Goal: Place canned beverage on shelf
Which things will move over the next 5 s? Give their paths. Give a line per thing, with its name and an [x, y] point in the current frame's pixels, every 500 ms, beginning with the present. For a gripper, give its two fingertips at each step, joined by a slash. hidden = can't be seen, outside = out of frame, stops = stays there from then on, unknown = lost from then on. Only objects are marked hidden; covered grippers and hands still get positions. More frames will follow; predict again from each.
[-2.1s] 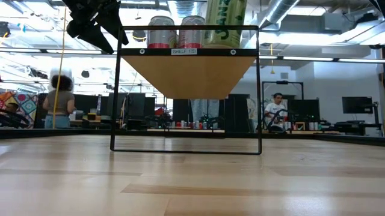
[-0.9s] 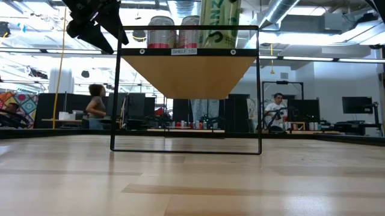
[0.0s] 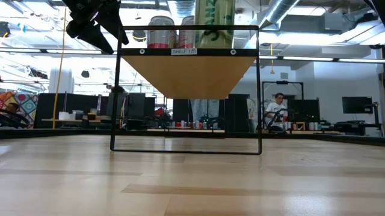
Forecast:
green Sanzo can: [215, 22] [215, 23] [215, 23] [215, 23] [215, 23] [203, 23] [190, 23] [178, 23] [166, 23] [154, 23] [152, 23]
robot's right gripper: [223, 1]/[201, 18] [224, 3]/[198, 22] outside/[206, 22] outside outside/[243, 5] [238, 30]/[238, 34] [213, 31]/[213, 35] [205, 30]/[205, 34] [189, 24]/[189, 29] [176, 23]/[177, 28] [174, 17]/[175, 22]

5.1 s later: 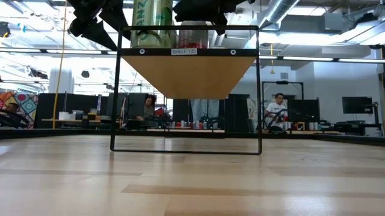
robot's left gripper: [118, 51]/[132, 39] [118, 51]/[132, 39] [117, 38]/[130, 19] [111, 11]/outside outside outside [87, 2]/outside [92, 33]/[86, 1] [99, 61]/[95, 33] [101, 68]/[93, 43] [101, 70]/[94, 44]
robot's right gripper: [174, 16]/[175, 21] [173, 14]/[175, 20] outside outside outside outside outside outside [307, 23]/[305, 28] [301, 45]/[299, 49] [300, 67]/[299, 71]

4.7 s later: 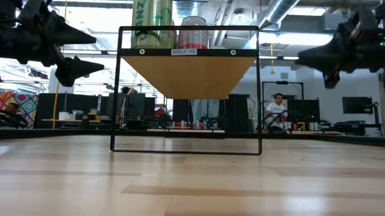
robot's left gripper: [101, 69]/[94, 43] [101, 70]/[93, 44] [101, 72]/[95, 46] [100, 72]/[93, 47] [102, 59]/[90, 33] [95, 55]/[67, 30] [96, 64]/[74, 40] stops

